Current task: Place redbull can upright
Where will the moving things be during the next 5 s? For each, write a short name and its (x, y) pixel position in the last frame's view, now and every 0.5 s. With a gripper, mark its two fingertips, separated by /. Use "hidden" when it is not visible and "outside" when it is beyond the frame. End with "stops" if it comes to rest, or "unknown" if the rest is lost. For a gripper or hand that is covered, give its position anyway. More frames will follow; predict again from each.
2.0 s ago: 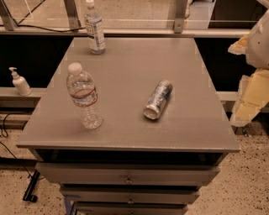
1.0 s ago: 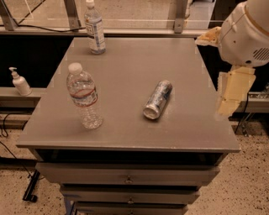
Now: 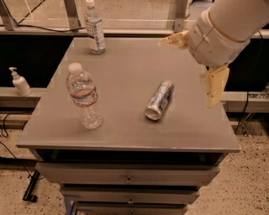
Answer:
silver and blue Red Bull can: (160, 100) (161, 101) (158, 100) (160, 101) (160, 101) (160, 100) (157, 100) (143, 85) (144, 84) (152, 88) (164, 87)
robot gripper with yellow fingers: (159, 43)/(210, 107) (154, 47)/(209, 105) (141, 56)/(201, 97) (139, 66)/(197, 97) (143, 77)/(191, 100) (149, 87)/(184, 104) (155, 89)/(175, 95) (140, 73)/(160, 83) (140, 69)/(161, 80) (146, 72)/(169, 82) (156, 69)/(178, 77)

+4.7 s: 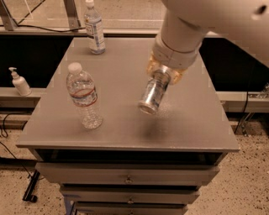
silver and blue Red Bull can: (155, 90) (168, 85) (166, 63) (160, 40) (157, 33) (159, 32) (158, 34) (158, 38) (156, 37) (161, 44) (159, 45)
robot gripper with yellow fingers: (149, 73)/(172, 83) (159, 67)/(181, 74) (158, 43)/(179, 52) (152, 18)/(172, 30) (150, 9)/(169, 24) (154, 7)/(171, 21) (151, 10)/(165, 20) (149, 13)/(161, 19) (147, 13)/(158, 18) (150, 28)/(158, 21) (149, 33)/(155, 21)

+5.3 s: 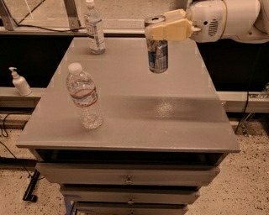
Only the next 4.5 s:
silver and blue Red Bull can: (157, 44) (158, 51) (167, 62) (174, 72) (177, 79) (180, 85) (182, 89) (183, 90) (185, 90) (186, 90)
robot gripper with yellow fingers: (146, 33)/(152, 19) (149, 43)/(153, 24) (159, 56)/(161, 37) (167, 68)/(168, 48) (171, 75)/(171, 56) (174, 82)/(173, 64) (177, 85)/(175, 67) (184, 88)/(177, 64) (200, 92)/(188, 53) (211, 95)/(195, 45)

